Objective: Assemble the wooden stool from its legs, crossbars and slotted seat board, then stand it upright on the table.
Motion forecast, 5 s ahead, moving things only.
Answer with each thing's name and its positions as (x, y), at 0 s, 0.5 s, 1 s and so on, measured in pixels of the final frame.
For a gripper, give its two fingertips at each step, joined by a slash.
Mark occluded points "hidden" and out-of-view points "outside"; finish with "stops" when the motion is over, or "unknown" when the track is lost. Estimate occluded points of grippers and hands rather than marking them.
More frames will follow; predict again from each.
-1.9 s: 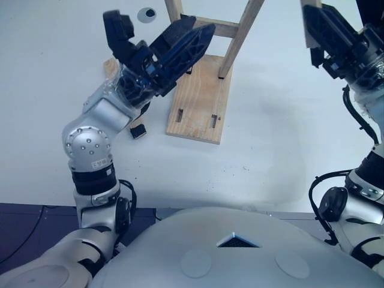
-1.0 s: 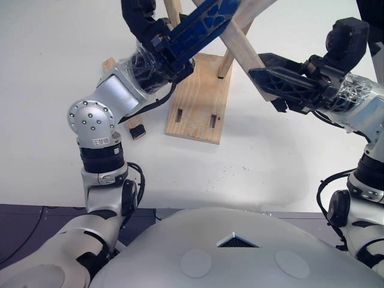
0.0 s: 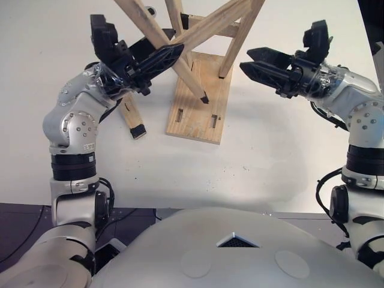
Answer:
wooden leg with crossbar: (169, 46) (156, 72) (149, 88) (149, 93) (161, 95) (165, 97) stops
slotted wooden leg: (124, 98) (124, 98) (124, 98) (124, 98) (124, 98) (124, 98) (124, 98) (124, 98) (123, 98) (114, 99) (110, 95)
left gripper: (175, 31)/(184, 46) (164, 61)/(170, 80) (160, 81)/(162, 104) (162, 88)/(161, 110) (175, 91)/(174, 111) (153, 92)/(164, 110) (125, 90)/(143, 94) (112, 98)/(129, 94) (117, 100)/(131, 96) (108, 99)/(121, 102) (103, 94)/(116, 101)
right gripper: (247, 52)/(239, 65) (253, 64)/(244, 76) (256, 78)/(245, 88) (255, 81)/(244, 91) (250, 84)/(240, 93) (255, 87)/(243, 95) (258, 89)/(245, 96) (257, 90)/(244, 96) (252, 93)/(239, 100) (261, 90)/(247, 94) (272, 81)/(257, 83)

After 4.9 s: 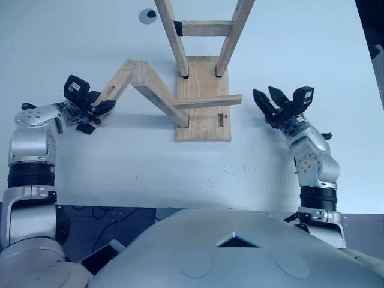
slotted wooden leg: (110, 95) hidden hidden (162, 6) (172, 9) (182, 8) (212, 16) (240, 49) (267, 82) (265, 88) (256, 87)
left gripper: (103, 94)/(116, 101) outside outside outside (172, 0)/(184, 0) (164, 1)/(175, 7) (144, 7)/(154, 19) (129, 18)/(140, 24) (114, 28)/(127, 30) (112, 21)/(128, 24) (113, 9)/(133, 16)
right gripper: (268, 87)/(253, 89) (287, 59)/(271, 62) outside outside outside outside outside outside (259, 83)/(256, 101) (250, 84)/(248, 103) (239, 84)/(238, 105)

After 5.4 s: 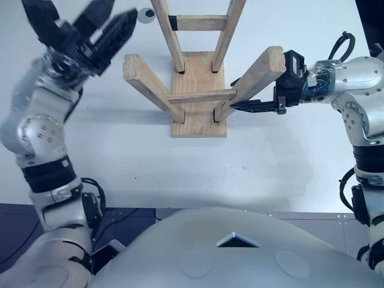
slotted wooden seat board with two legs: (199, 80) (199, 77) (196, 74) (196, 73) (192, 73) (190, 73) (190, 73) (190, 74) (185, 77) (160, 88) (155, 91)
wooden leg with crossbar: (160, 92) (159, 88) (155, 82) (155, 77) (152, 78) (149, 80) (146, 78) (143, 77) (143, 82) (158, 114) (166, 120)
slotted wooden leg: (248, 86) (247, 83) (239, 79) (233, 77) (225, 75) (219, 74) (219, 77) (218, 80) (219, 79) (223, 65) (224, 60)
left gripper: (114, 0)/(137, 9) (217, 32)/(217, 70) (204, 68)/(203, 87) (199, 78)/(197, 94) (198, 83)/(197, 99) (192, 82)/(194, 96) (171, 53)/(177, 62) (149, 23)/(160, 28) (137, 1)/(153, 4) (160, 8)/(184, 23) (142, 16)/(167, 20)
right gripper: (230, 85)/(229, 106) (230, 82)/(229, 103) (224, 78)/(220, 98) (220, 77)/(214, 97) (213, 76)/(208, 96) (208, 79)/(204, 100) (211, 100)/(210, 122) (214, 121)/(215, 144) (218, 129)/(219, 152) (228, 85)/(218, 107) (231, 87)/(219, 108)

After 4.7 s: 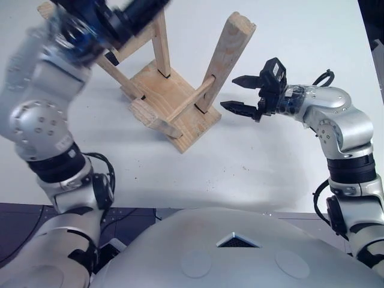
slotted wooden seat board with two legs: (155, 90) (155, 92) (156, 95) (161, 100) (162, 101) (166, 108) (170, 115) (173, 117) (169, 114) stops
wooden leg with crossbar: (161, 120) (171, 119) (180, 118) (219, 102) (225, 100) (231, 82) (238, 63) (231, 54) (228, 51) stops
slotted wooden leg: (224, 62) (225, 58) (225, 55) (216, 40) (215, 38) (217, 40) (220, 42) (221, 68) stops
left gripper: (150, 0)/(177, 0) (134, 30)/(158, 37) (118, 60)/(139, 75) (121, 74)/(140, 86) (121, 104)/(140, 123) (131, 107)/(146, 124) (141, 107)/(153, 117) (147, 91)/(155, 89) (140, 90)/(146, 78) (131, 102)/(140, 111) (124, 115)/(136, 148)
right gripper: (232, 81)/(220, 103) (230, 92)/(218, 112) (228, 103)/(216, 122) (252, 82)/(237, 102) (241, 102)/(233, 124) (237, 101)/(230, 119) (235, 97)/(228, 109) (231, 87)/(227, 85) (234, 88)/(230, 77) (240, 101)/(235, 113) (246, 116)/(239, 151)

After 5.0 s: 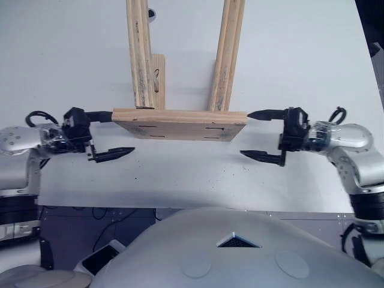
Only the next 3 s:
slotted wooden seat board with two legs: (169, 114) (169, 114) (173, 113) (201, 41) (193, 13) hidden (87, 15)
wooden leg with crossbar: (228, 51) (228, 51) (230, 47) (250, 78) (251, 47) (203, 33) (177, 30)
slotted wooden leg: (219, 70) (219, 70) (221, 70) (245, 18) (230, 10) (187, 8) hidden
left gripper: (123, 115)/(135, 148) (133, 114)/(143, 138) (137, 122)/(144, 134) (117, 53)/(118, 36) (147, 9)/(145, 6) outside (0, 11)/(40, 17)
right gripper: (247, 116)/(240, 152) (235, 116)/(227, 141) (238, 121)/(230, 134) (297, 47)/(293, 37) outside outside outside

